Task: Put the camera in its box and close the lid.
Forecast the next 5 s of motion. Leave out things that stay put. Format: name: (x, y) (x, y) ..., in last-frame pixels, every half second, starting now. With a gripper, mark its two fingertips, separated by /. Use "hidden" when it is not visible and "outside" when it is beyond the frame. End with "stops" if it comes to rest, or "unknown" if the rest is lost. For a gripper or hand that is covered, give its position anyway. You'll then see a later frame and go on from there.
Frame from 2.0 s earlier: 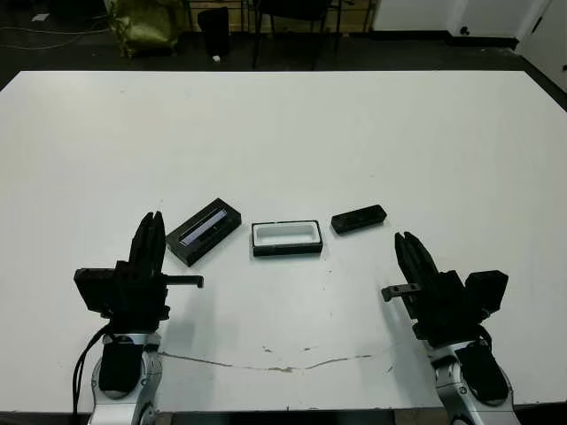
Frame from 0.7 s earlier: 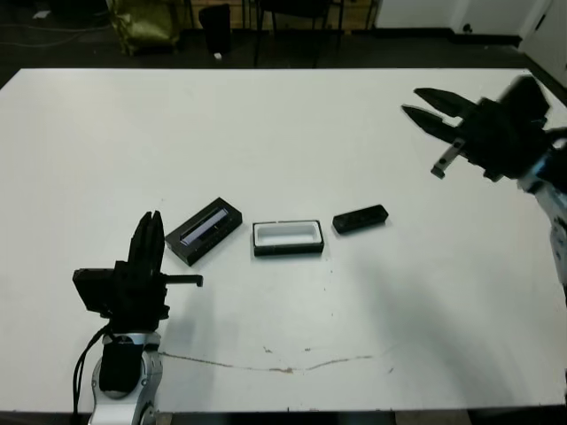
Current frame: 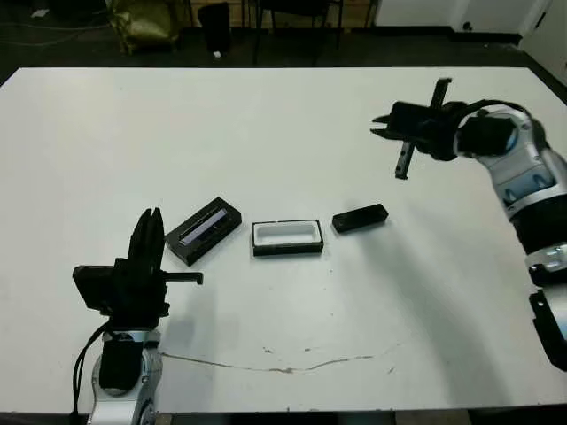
black bar-shaped camera: (360, 218) (360, 218) (360, 218) (360, 218) (360, 221) (361, 226) (360, 233) (358, 239) stops
left gripper: (149, 209)/(158, 208) (149, 210)/(158, 209) (150, 212)/(159, 212) (151, 215)/(159, 214) (150, 215)/(158, 215) (149, 217)/(157, 216) (148, 219)/(156, 218) stops
right gripper: (370, 130)/(372, 120) (370, 161)/(370, 154) (368, 180)/(369, 173) (366, 197)/(366, 190) (368, 206)/(369, 199) (373, 215)/(374, 208) (371, 226)/(372, 219) (371, 233)/(372, 225) (384, 213)/(386, 205) (405, 182)/(411, 175) (394, 211)/(403, 204)

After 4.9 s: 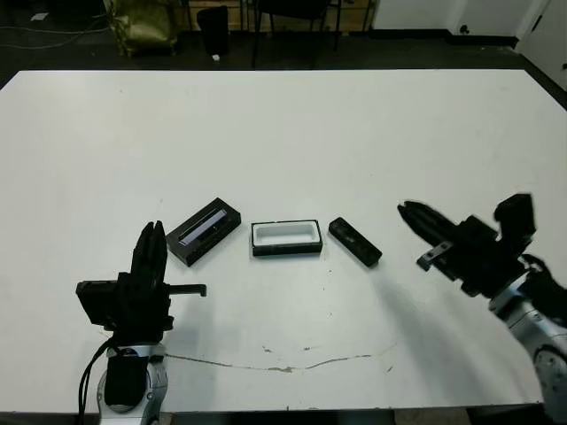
black bar-shaped camera: (356, 242) (356, 242) (356, 242) (356, 242) (356, 242) (358, 235) (368, 204) (378, 172) (353, 144) (301, 172) (291, 200)
right gripper: (398, 206)/(405, 202) (367, 238)/(394, 214) (350, 252)/(400, 211) (343, 258)/(390, 221) (337, 263)/(379, 230) (335, 261)/(373, 232) (353, 228)/(384, 203) (370, 194)/(395, 173) (354, 164)/(371, 142) (309, 188)/(316, 164) (303, 212)/(304, 187)

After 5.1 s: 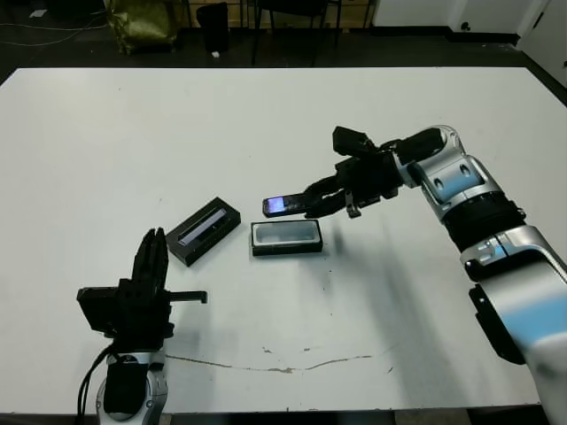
black bar-shaped camera: (291, 205) (292, 205) (292, 216) (293, 222) (292, 227) (291, 230) (288, 231) stops
right gripper: (304, 216)/(304, 191) (307, 215)/(306, 191) (307, 226)/(305, 202) (307, 232)/(305, 207) (306, 236)/(303, 211) (305, 239)/(301, 214) (302, 239)/(298, 215) (299, 239)/(295, 215) (290, 241)/(284, 210) (287, 251)/(278, 200) (292, 187)/(306, 132)

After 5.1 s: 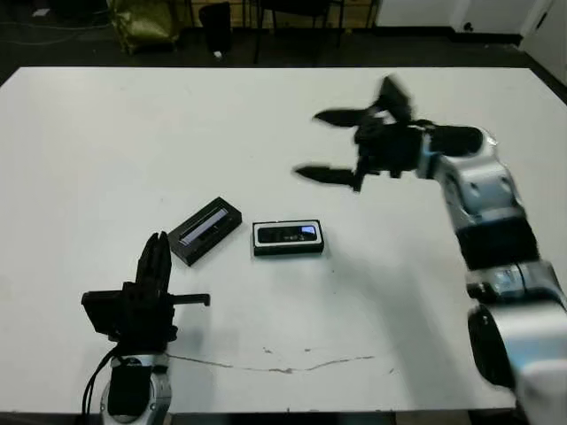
black box lid: (203, 232) (203, 232) (203, 232) (203, 232) (203, 232) (203, 232) (203, 232) (203, 232) (203, 232) (203, 232) (202, 211)
left gripper: (156, 233)/(164, 232) (137, 221)/(146, 220) (135, 198)/(147, 201) (162, 178)/(190, 199) (180, 184)/(221, 224) (178, 198)/(218, 234) (178, 204)/(219, 240) (178, 210)/(219, 245) (179, 215)/(219, 250) (177, 220)/(217, 250) (177, 200)/(212, 230)
right gripper: (293, 170)/(314, 116) (366, 198)/(392, 177) (394, 240)/(404, 235) (383, 239)/(394, 234) (379, 243)/(390, 238) (378, 249)/(388, 244) (378, 251)/(388, 247) stops

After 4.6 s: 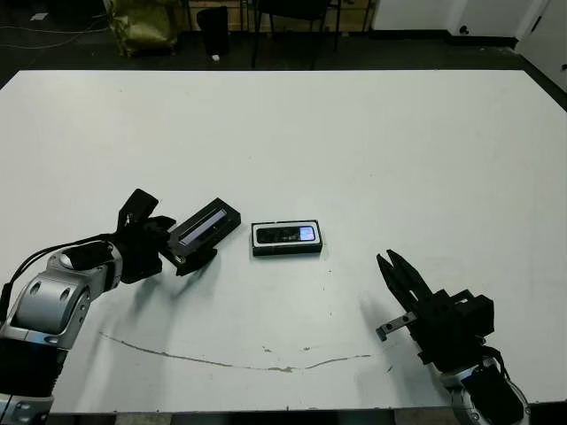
black box lid: (203, 232) (202, 205) (201, 179) (229, 174) (277, 182) (298, 192) (299, 204) (296, 218) (293, 227) (289, 229) (286, 230)
left gripper: (176, 220)/(217, 250) (178, 195)/(210, 225) (179, 170)/(204, 201) (210, 162)/(226, 196) (260, 166)/(268, 205) (282, 174)/(286, 213) (284, 185)/(285, 223) (282, 200)/(283, 235) (279, 209)/(279, 243) (275, 211)/(272, 244) (270, 212)/(268, 245)
right gripper: (377, 254)/(387, 250) (376, 255)/(386, 250) (374, 256)/(384, 250) (373, 257)/(383, 252) (372, 259)/(382, 255) stops

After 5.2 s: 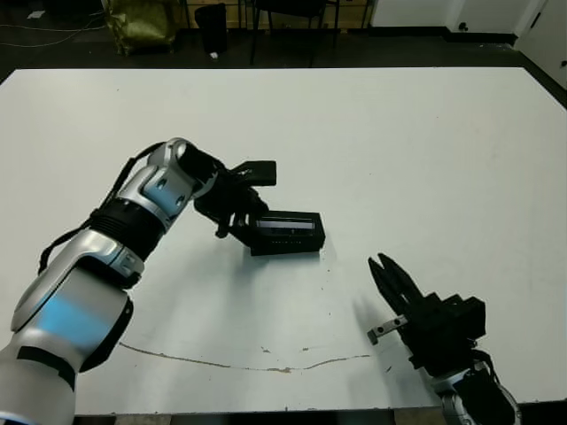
left gripper: (268, 212)/(267, 245) (264, 213)/(262, 246) (266, 212)/(263, 246) (266, 213)/(264, 247) (265, 213)/(265, 247) (268, 214)/(267, 248) (269, 215)/(268, 248) (270, 216)/(268, 249) (270, 211)/(270, 259) (274, 205)/(268, 263) (273, 203)/(268, 265)

